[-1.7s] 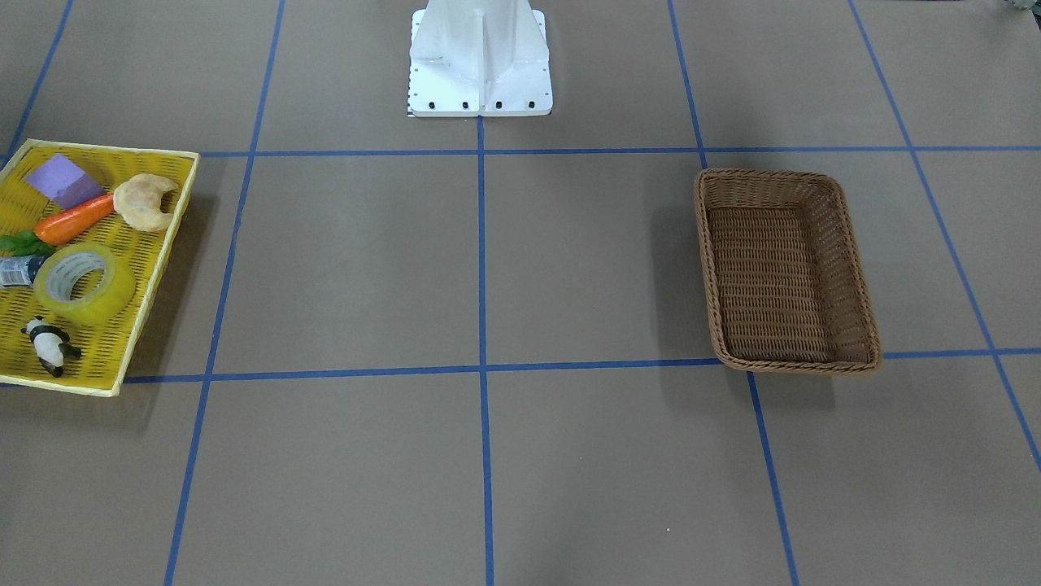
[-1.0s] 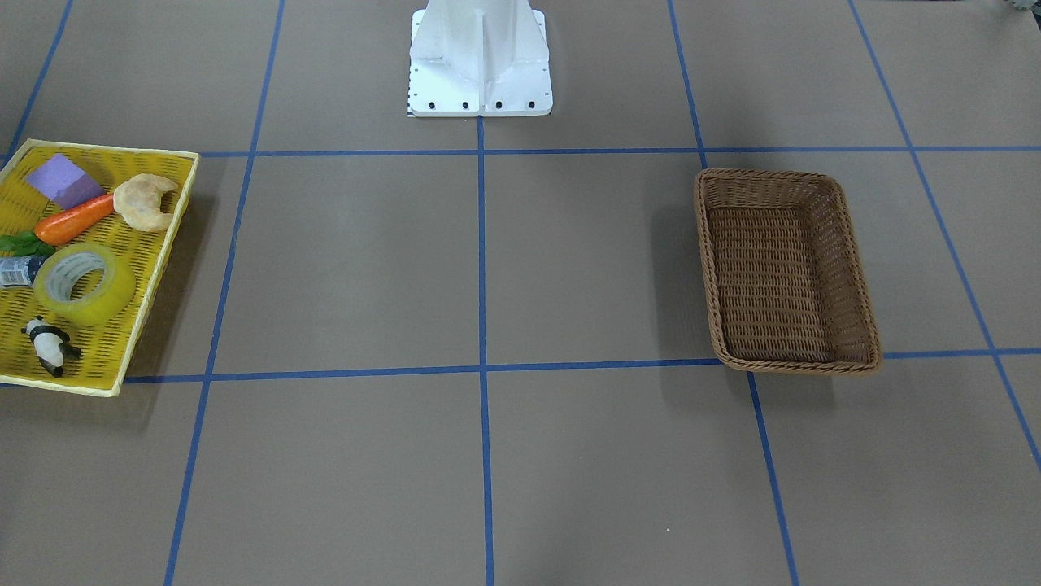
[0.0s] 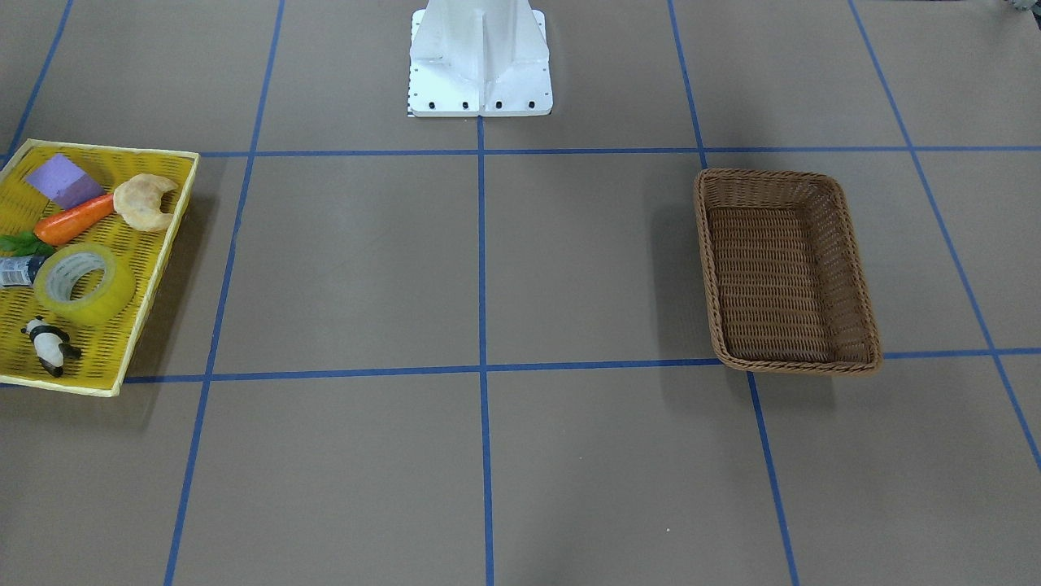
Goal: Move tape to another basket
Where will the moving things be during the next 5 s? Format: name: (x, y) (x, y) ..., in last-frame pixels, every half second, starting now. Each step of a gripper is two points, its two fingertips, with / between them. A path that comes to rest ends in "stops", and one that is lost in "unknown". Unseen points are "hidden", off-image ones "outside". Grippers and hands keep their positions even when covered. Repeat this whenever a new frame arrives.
robot's right gripper: outside outside outside outside (40, 257)/outside (53, 267)/(9, 299) (62, 280)/(21, 309) (64, 290)/(24, 319) (63, 287)/(25, 314) stops

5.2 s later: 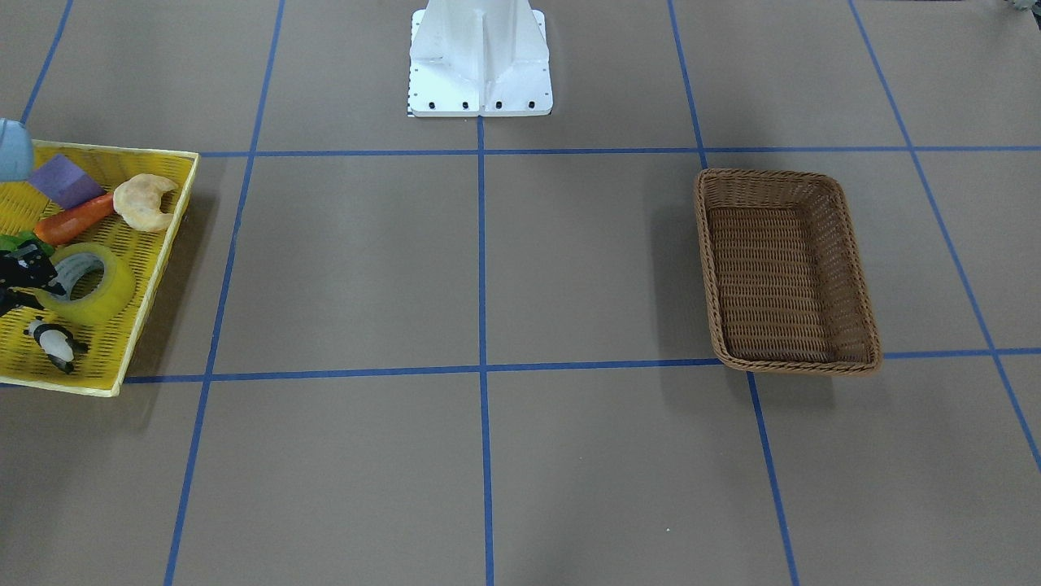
yellow tape roll: (86, 283) (102, 281) (117, 279) (171, 259) (243, 231) (315, 201) (383, 137) (452, 73) (491, 31) (493, 15) (495, 5)
robot's left gripper: outside outside outside outside outside (1026, 294)/(1035, 282) (880, 223)/(910, 217) (672, 134)/(666, 120) (628, 88)/(618, 66) (623, 38)/outside (617, 8)/outside
robot's right gripper: (59, 289)/(36, 305) (56, 291)/(44, 300) (67, 285)/(53, 293) (137, 282)/(123, 289) (215, 258)/(203, 265) (281, 214)/(271, 222) (402, 148)/(396, 158) (461, 82)/(455, 94) (466, 42)/(460, 55) (471, 22)/(465, 36) (476, 12)/(471, 27)

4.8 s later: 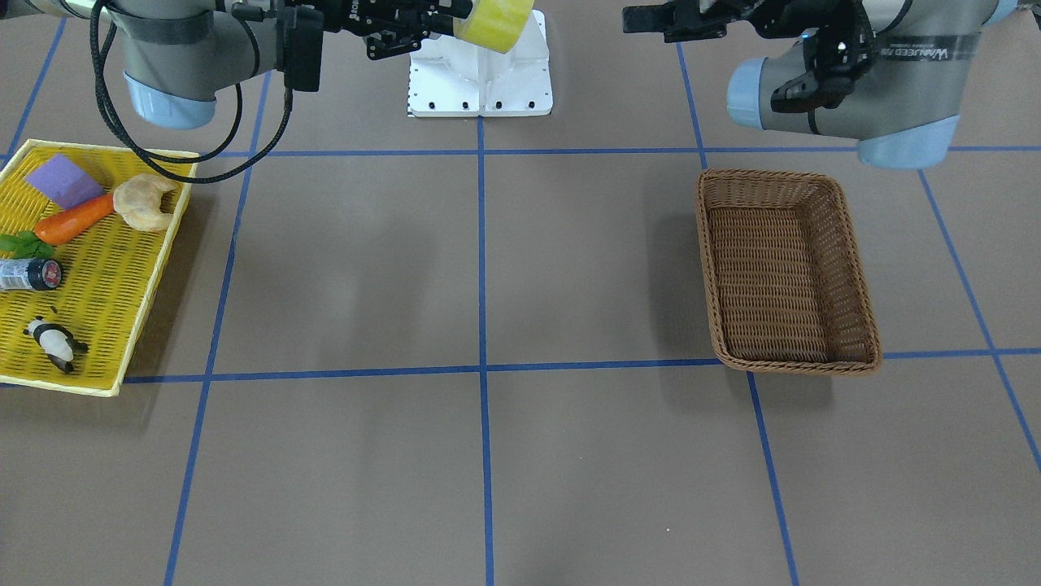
yellow tape roll: (494, 7) (496, 2) (499, 0) (505, 0) (510, 0) (514, 1) stops
robot's left gripper: (622, 18)/outside (595, 1)/outside (583, 3)/outside outside outside outside outside outside stops
robot's right gripper: (473, 17)/(468, 32) (478, 3)/(473, 19) outside/(479, 15) (487, 0)/(483, 17) (491, 10)/(487, 26) (499, 13)/(495, 29) (501, 15)/(497, 30) (501, 15)/(497, 31) (501, 14)/(497, 30) (501, 14)/(497, 30) outside/(484, 47)

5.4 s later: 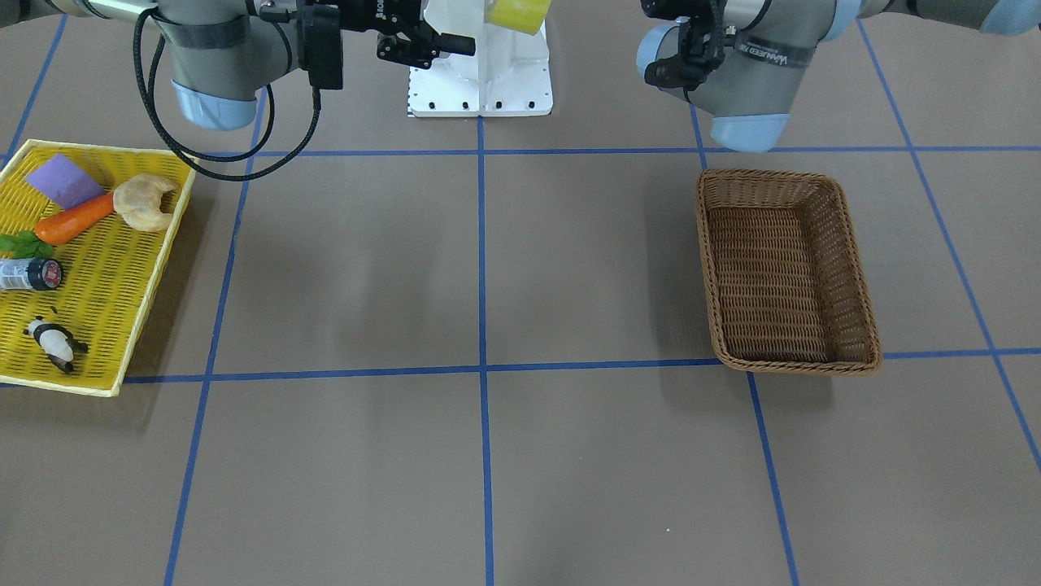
yellow tape roll: (522, 0) (551, 35) (579, 71) (650, 117) (761, 170) (784, 193) (806, 217) (817, 237) (801, 250) (786, 263) (778, 269)
robot's left gripper: outside outside (574, 56)/(577, 44) (618, 88)/(616, 72) (779, 177)/(769, 164) (890, 249)/(874, 246) (861, 241)/(844, 242) (771, 236)/(756, 236) (751, 253)/(737, 253) (762, 275)/(742, 275) (813, 269)/(754, 270)
robot's right gripper: outside/(477, 49) outside/(427, 68) (348, 77)/(327, 145) (227, 188)/(185, 248) (77, 324)/outside outside outside outside outside outside outside

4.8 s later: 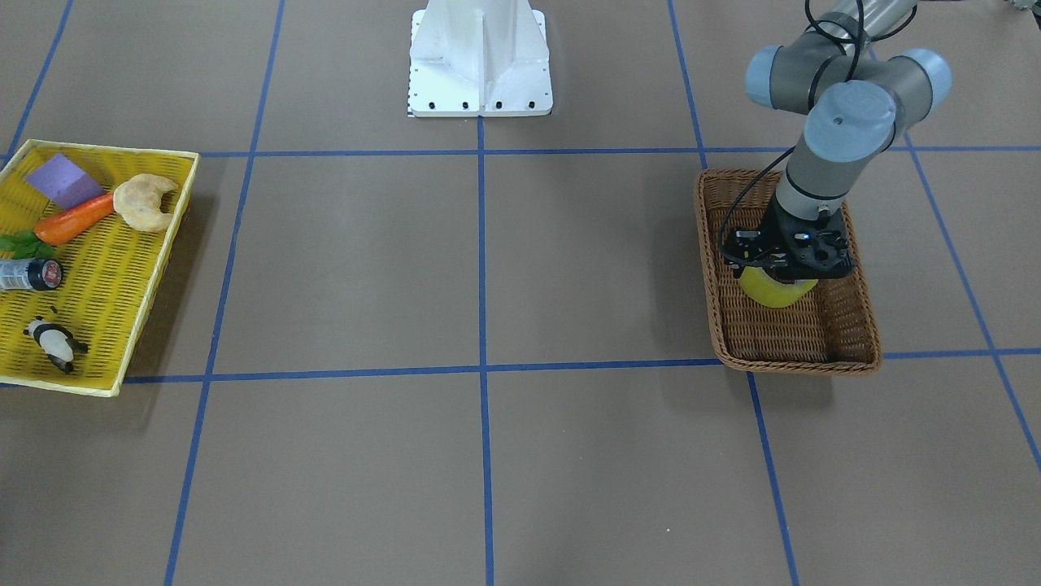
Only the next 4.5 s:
robot's left gripper: (787, 273)/(740, 274) (887, 263)/(820, 261) outside/(999, 221) outside outside stops

